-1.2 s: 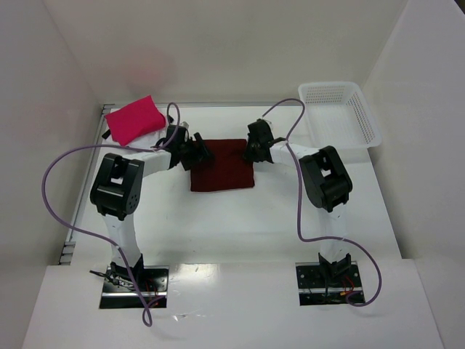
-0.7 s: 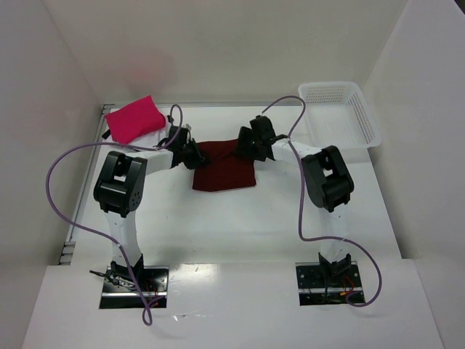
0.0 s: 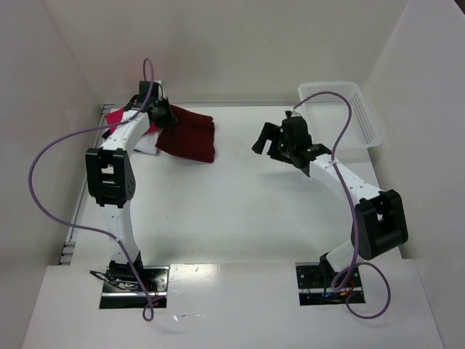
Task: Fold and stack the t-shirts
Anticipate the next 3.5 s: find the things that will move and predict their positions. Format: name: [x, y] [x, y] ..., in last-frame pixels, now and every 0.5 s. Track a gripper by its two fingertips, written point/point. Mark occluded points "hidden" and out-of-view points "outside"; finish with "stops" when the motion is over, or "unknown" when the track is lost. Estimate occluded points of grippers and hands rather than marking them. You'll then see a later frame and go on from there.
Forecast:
dark red folded t-shirt: [187, 135] [162, 111] [145, 112] [140, 120] [139, 124] stops
robot's left gripper: [176, 124]/[177, 124] [153, 100]/[154, 99] [130, 102]/[131, 101] [118, 117]/[120, 115] [101, 118]/[116, 103] [120, 111]/[135, 100] [121, 121]/[136, 109] [156, 96]/[177, 91]
robot's right gripper: [254, 147]/[275, 154] [257, 155]/[277, 162] [255, 159]/[276, 165] [255, 159]/[276, 165] [257, 155]/[278, 161] [258, 139]/[280, 146] [270, 128]/[291, 137] [287, 117]/[309, 126]

